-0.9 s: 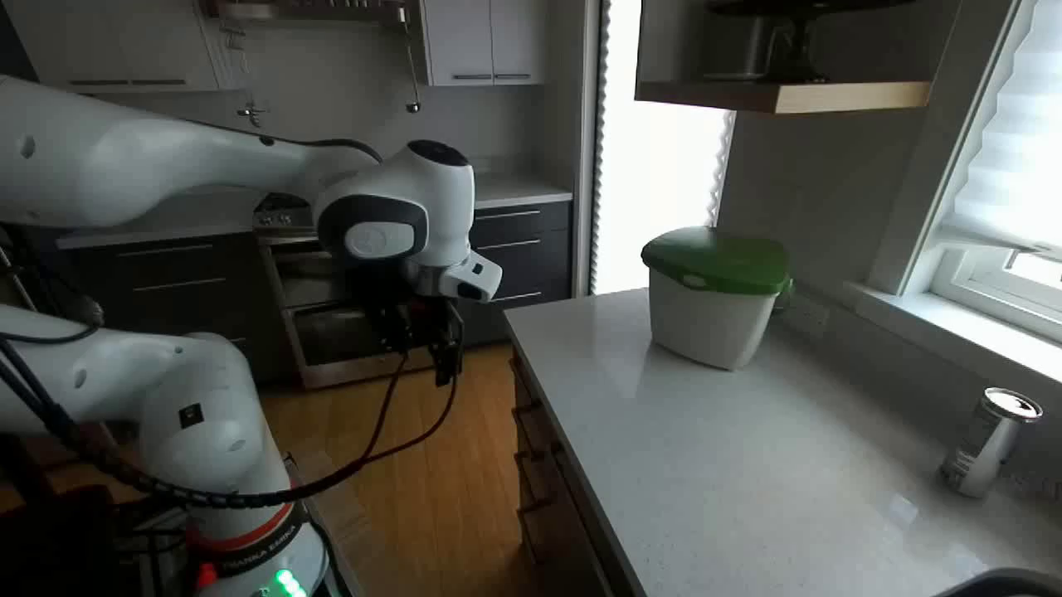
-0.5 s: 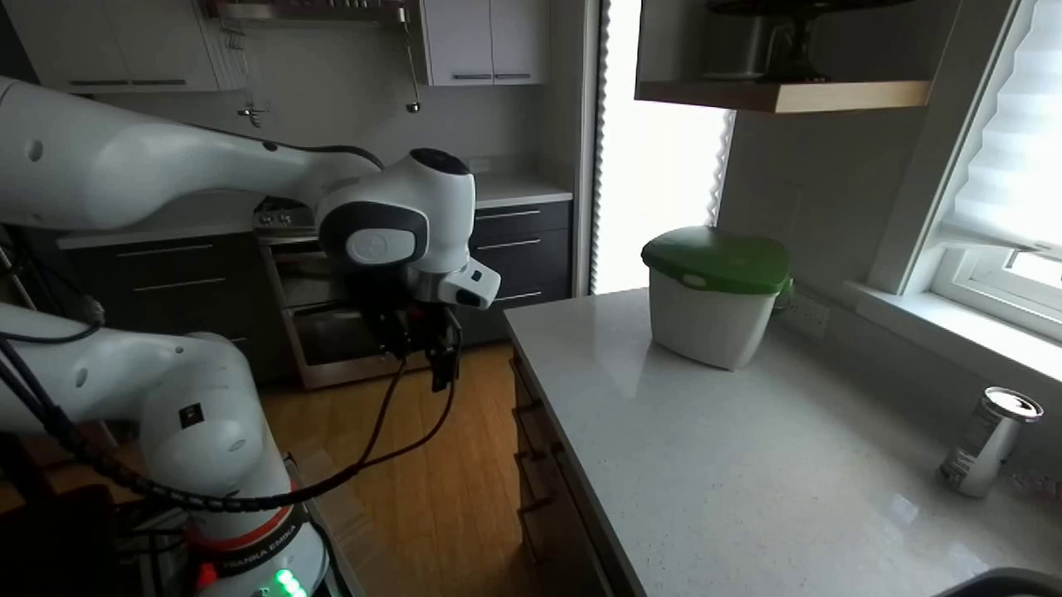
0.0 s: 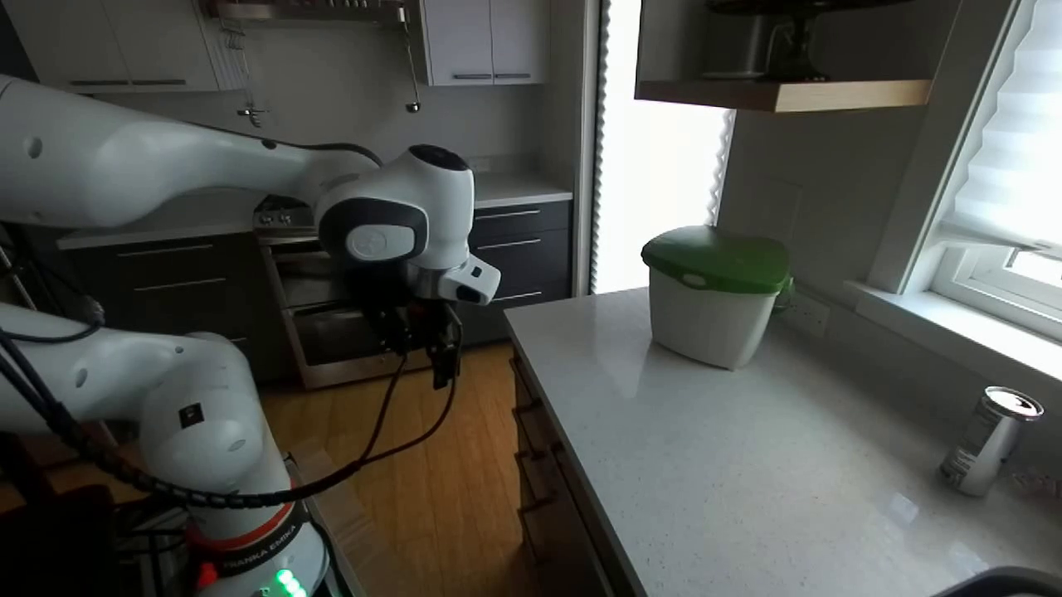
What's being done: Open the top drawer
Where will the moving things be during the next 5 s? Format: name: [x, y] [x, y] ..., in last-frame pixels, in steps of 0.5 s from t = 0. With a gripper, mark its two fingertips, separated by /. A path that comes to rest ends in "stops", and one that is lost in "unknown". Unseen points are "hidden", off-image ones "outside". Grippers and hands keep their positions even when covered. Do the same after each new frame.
gripper: [442, 388]/[420, 353] [448, 351]/[420, 335] [442, 345]/[413, 346] [447, 364]/[418, 370] [447, 360]/[417, 367] [449, 362]/[419, 375] [473, 374]/[444, 390] [485, 396]/[457, 412] [486, 396]/[458, 412] [495, 409]/[468, 427] [510, 416]/[486, 437]

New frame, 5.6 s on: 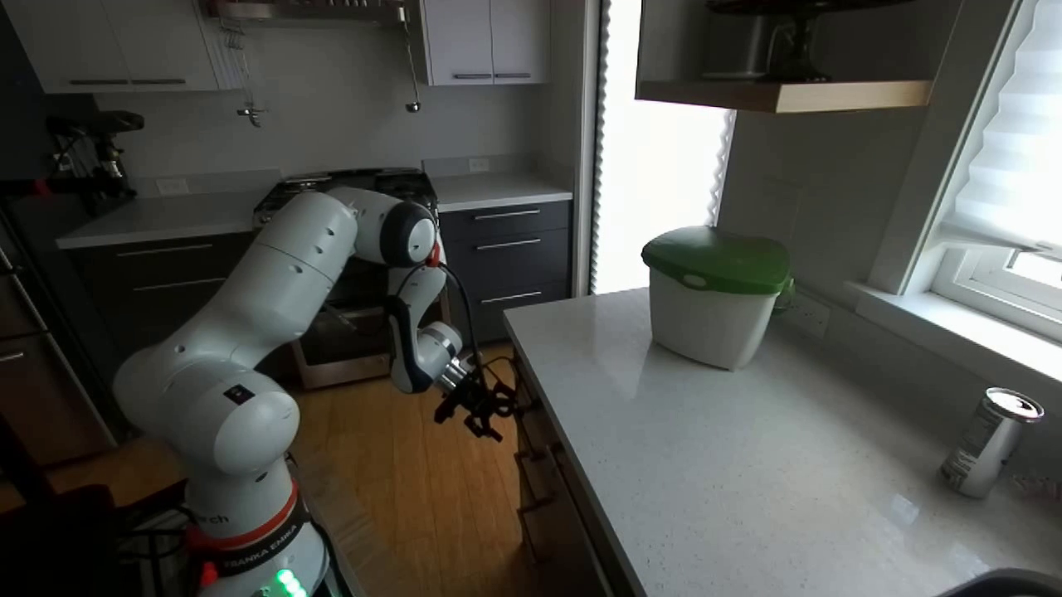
dark drawer with bar handle: [538, 441] [538, 441] [538, 441] [536, 443] [534, 444] [525, 449] [491, 463] [482, 466] [474, 469] stops
gripper: [524, 414]/[503, 437] [528, 419]/[508, 442] [529, 423]/[509, 447] [529, 425]/[506, 449] [521, 428]/[497, 453] [504, 432]/[479, 457] [435, 448]/[406, 473] [404, 462]/[370, 484] [398, 466]/[362, 479] [392, 469]/[355, 472] [388, 457]/[354, 459]

